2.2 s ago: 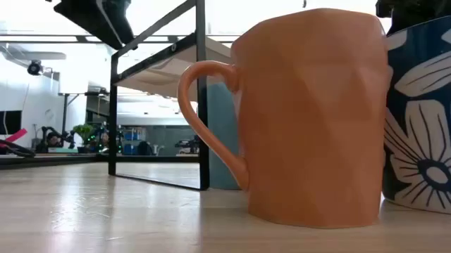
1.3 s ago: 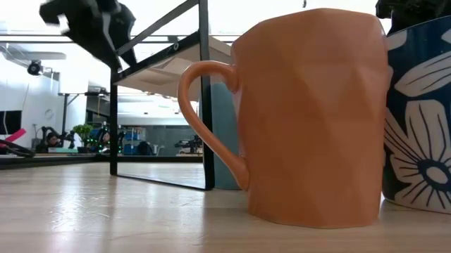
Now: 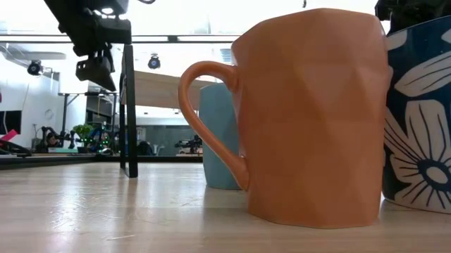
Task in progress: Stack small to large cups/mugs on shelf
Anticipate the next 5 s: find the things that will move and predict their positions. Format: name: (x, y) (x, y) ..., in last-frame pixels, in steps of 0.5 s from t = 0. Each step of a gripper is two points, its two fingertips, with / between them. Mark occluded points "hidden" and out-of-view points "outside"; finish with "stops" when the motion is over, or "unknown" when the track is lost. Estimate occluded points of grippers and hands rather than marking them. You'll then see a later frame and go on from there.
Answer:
robot's left gripper: (112, 69)/(113, 87) (55, 97)/(55, 110) (29, 110)/(27, 117) (25, 108)/(21, 115) stops
robot's right gripper: (363, 70)/(364, 79) (368, 97)/(375, 102) (358, 129)/(366, 130) (350, 119)/(357, 122) (350, 127)/(357, 128) (349, 133)/(355, 132) (353, 134)/(353, 134) (350, 99)/(350, 99) (353, 45)/(353, 45) (327, 19)/(327, 19) (284, 29)/(284, 30)

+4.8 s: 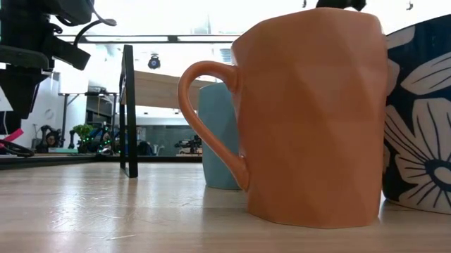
robot's right gripper: (304, 28)/(304, 28) (273, 44)/(273, 44) (276, 60)/(276, 60) (271, 71)/(271, 71) (272, 81)/(272, 81) (282, 76)/(282, 76) (280, 79)/(280, 79) (283, 80)/(283, 81) (280, 79)/(286, 82) (290, 53)/(298, 57) (341, 60)/(344, 65)

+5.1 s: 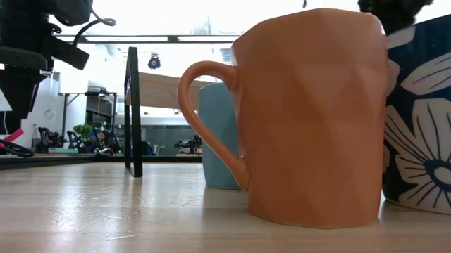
robot's right gripper: (351, 58)/(354, 64) (373, 81)/(371, 91) (376, 85)/(367, 97) (368, 134)/(358, 138) (355, 132)/(346, 134) (349, 145)/(341, 145) (341, 155)/(339, 155) (325, 137)/(324, 137) (311, 76)/(311, 76) (301, 30)/(301, 31) (276, 55)/(276, 56)

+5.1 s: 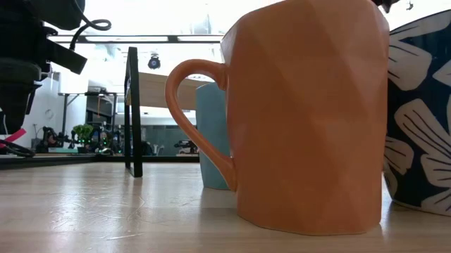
robot's right gripper: (272, 60)/(273, 61) (252, 74)/(253, 75) (261, 81)/(262, 82) (261, 84)/(262, 85) (263, 85)/(264, 85) (267, 87)/(268, 88) (267, 87)/(268, 87) (266, 87)/(269, 88) (266, 86)/(269, 87) (268, 79)/(273, 81) (278, 63)/(283, 65)

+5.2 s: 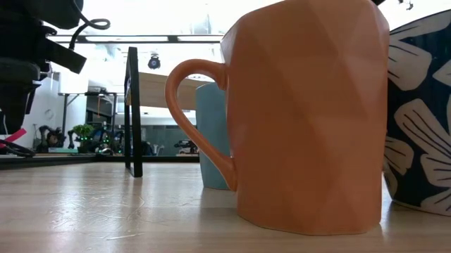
robot's left gripper: (23, 110)/(16, 122) (61, 116)/(3, 89) (49, 167)/outside (155, 91)/(107, 104) (163, 88)/(163, 88) (185, 74)/(185, 74) (181, 91)/(178, 95) (192, 119)/(186, 123) (192, 114)/(182, 116) (194, 100)/(182, 101) (192, 101)/(181, 102)
robot's right gripper: (284, 53)/(289, 56) (290, 22)/(292, 28) (302, 14)/(301, 21) outside outside outside outside outside outside outside (316, 2)/(316, 2)

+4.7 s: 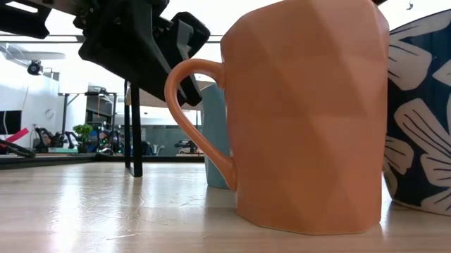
robot's left gripper: (193, 101)/(181, 102) (192, 101)/(181, 102) (200, 99)/(191, 101) (200, 96)/(192, 99) (201, 89)/(194, 93) (206, 74)/(201, 81) (202, 82)/(196, 90) (202, 83)/(196, 90) (183, 89)/(182, 88) (135, 82)/(125, 71) (157, 134)/(150, 130)
robot's right gripper: (316, 1)/(316, 2) (318, 7)/(318, 7) (305, 32)/(299, 32) (299, 31)/(290, 32) (299, 31)/(290, 32) (299, 31)/(291, 32) (299, 31)/(291, 32) (299, 31)/(291, 32) (299, 31)/(291, 32) (297, 25)/(289, 28) (297, 25)/(289, 28)

